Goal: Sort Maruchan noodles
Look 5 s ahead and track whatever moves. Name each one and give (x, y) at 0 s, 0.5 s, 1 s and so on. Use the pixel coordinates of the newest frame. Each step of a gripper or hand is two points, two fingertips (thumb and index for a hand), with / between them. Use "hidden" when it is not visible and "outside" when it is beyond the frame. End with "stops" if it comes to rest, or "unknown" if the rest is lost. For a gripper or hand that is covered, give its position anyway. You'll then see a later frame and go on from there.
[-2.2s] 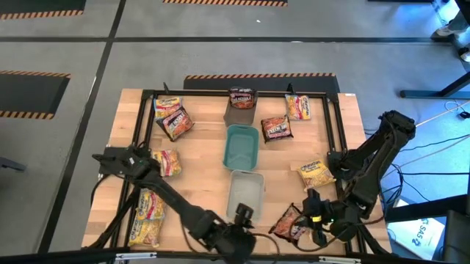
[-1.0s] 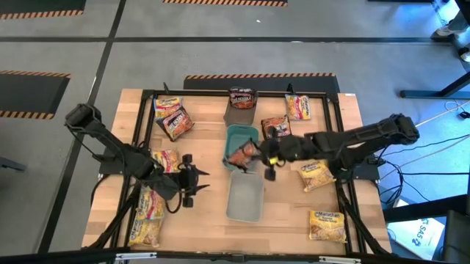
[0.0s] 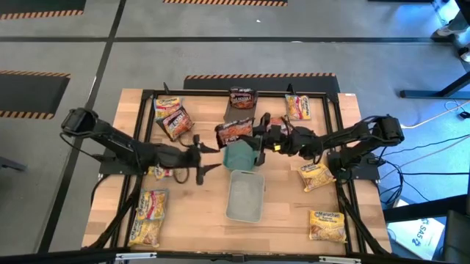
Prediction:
red and black noodle packet: (235, 133) (226, 123) (221, 121) (221, 124) (221, 128) (221, 132) (222, 139) (222, 145) (220, 146) (225, 145) (236, 139)
robot's left gripper: (221, 151)/(222, 163) (219, 131)/(220, 144) (216, 124)/(219, 137) (213, 121)/(216, 134) (215, 128)/(216, 136) (213, 130)/(214, 136) (210, 140)/(211, 146) (214, 141)/(214, 147) (214, 142)/(215, 147) (212, 139)/(212, 146) (206, 122)/(208, 129)
robot's right gripper: (238, 133)/(239, 130) (228, 125)/(229, 122) (223, 125)/(224, 122) (223, 129)/(223, 125) (221, 130)/(222, 127) (224, 146)/(227, 132) (234, 151)/(237, 135) (223, 152)/(225, 136) (221, 150)/(222, 140) (226, 147)/(226, 143) (244, 144)/(245, 139)

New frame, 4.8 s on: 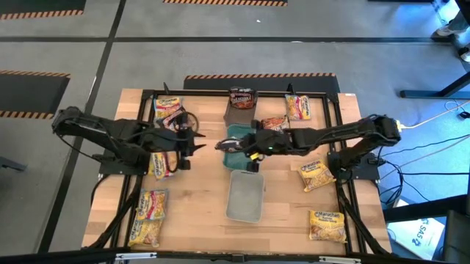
red and black noodle packet: (233, 145) (242, 129) (247, 118) (248, 115) (249, 113) (246, 101) (240, 97) (240, 104) (240, 107) stops
human hand: outside outside outside outside outside outside (193, 261)/(195, 253) (199, 255)/(203, 246) (202, 251)/(207, 241) (214, 245)/(217, 236) (218, 242)/(220, 235)
robot's left gripper: (206, 136)/(206, 144) (218, 111)/(221, 120) (240, 109)/(242, 118) (243, 110)/(244, 120) (245, 113)/(246, 118) (239, 102)/(240, 106) (231, 91)/(232, 94) (235, 97)/(235, 100) (236, 101)/(236, 104) (237, 100)/(237, 104) (237, 96)/(237, 101)
robot's right gripper: (236, 148)/(236, 143) (252, 131)/(253, 127) (254, 123)/(254, 119) (253, 119)/(254, 114) (252, 118)/(253, 113) (261, 118)/(265, 107) (267, 123)/(272, 113) stops

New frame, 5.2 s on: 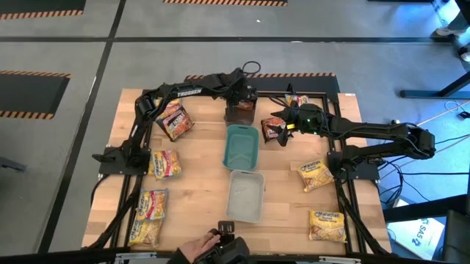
red and black noodle packet: (277, 129) (277, 129) (277, 129) (277, 129) (277, 129) (277, 129) (276, 130) (275, 140) (278, 163) (283, 177) (282, 177)
robot's left gripper: (238, 95)/(238, 100) (238, 93)/(239, 98) (238, 90)/(238, 95) (241, 91)/(242, 98) (242, 93)/(243, 101) (238, 114)/(238, 120) (239, 127)/(240, 133) (239, 140)/(241, 148) (245, 152)/(247, 162) (271, 162)/(272, 172) (275, 164)/(276, 173)
robot's right gripper: (267, 125)/(271, 115) (267, 128)/(272, 118) (268, 128)/(272, 119) (268, 128)/(272, 119) (268, 127)/(272, 118) (273, 127)/(278, 118) (275, 129)/(282, 122) (278, 143)/(283, 135) (282, 174)/(282, 163) (295, 186)/(296, 174) (293, 188)/(298, 181)

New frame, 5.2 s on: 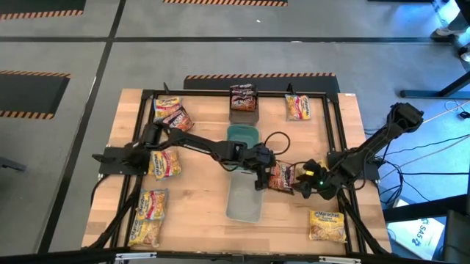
red and black noodle packet: (282, 177) (282, 177) (281, 177) (280, 177) (279, 176) (279, 176) (276, 176) (275, 178) (275, 181) (274, 183) (272, 185)
robot's right gripper: (291, 185)/(296, 179) (289, 180)/(295, 176) (287, 175)/(293, 170) (285, 178)/(289, 170) (291, 192)/(291, 181) (292, 191)/(293, 179) (287, 191)/(288, 182) (287, 186)/(287, 186) (292, 185)/(292, 185) (293, 183)/(293, 183) (290, 182)/(290, 182)

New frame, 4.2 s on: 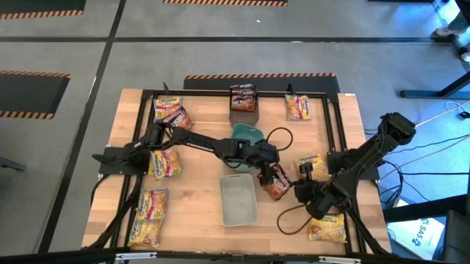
red and black noodle packet: (275, 182) (273, 184) (271, 186) (271, 187) (273, 187) (272, 179) (261, 140) (250, 100) (248, 104) (246, 107) (246, 108)
human hand: outside outside outside outside outside outside outside (222, 262)/(226, 255) (216, 249)/(219, 241) (223, 242)/(222, 233) (218, 252)/(219, 243)
robot's left gripper: (277, 161)/(279, 171) (278, 163)/(279, 175) (278, 168)/(277, 179) (275, 176)/(274, 187) (273, 181)/(272, 188) (280, 177)/(279, 181) (277, 134)/(276, 139) (254, 94)/(254, 98) (250, 94)/(250, 98) (249, 97)/(249, 102) (250, 90)/(250, 99)
robot's right gripper: (294, 183)/(294, 183) (293, 183)/(293, 183) (289, 180)/(289, 180) (287, 175)/(287, 175) (287, 178)/(287, 178) (294, 167)/(294, 167) (302, 155)/(302, 155) (297, 154)/(297, 154) (292, 151)/(292, 151) stops

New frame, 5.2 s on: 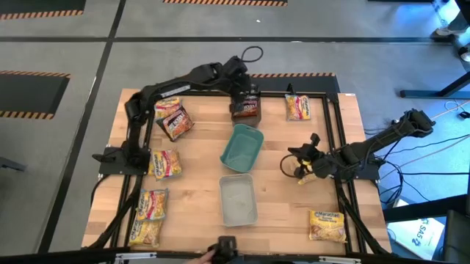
red and black noodle packet: (175, 123) (175, 123) (175, 123) (176, 124) (176, 124) (178, 126) (181, 129) (185, 132) (191, 136) (196, 139) (199, 141)
robot's left gripper: (244, 89)/(245, 98) (205, 99)/(208, 106) (181, 106)/(186, 112) (174, 104)/(181, 108) (173, 112)/(178, 117) (177, 117)/(181, 120) (181, 122)/(183, 123) (186, 123)/(186, 123) (194, 127)/(194, 127) (199, 131)/(199, 131) (201, 134)/(201, 134)
robot's right gripper: (288, 149)/(288, 149) (277, 142)/(277, 142) (268, 140)/(268, 140) (265, 146)/(265, 146) (265, 149)/(265, 149) (265, 149)/(265, 149) (264, 149)/(264, 149) (263, 147)/(263, 147) (261, 145)/(261, 145) (254, 141)/(255, 136) (227, 139)/(230, 129)

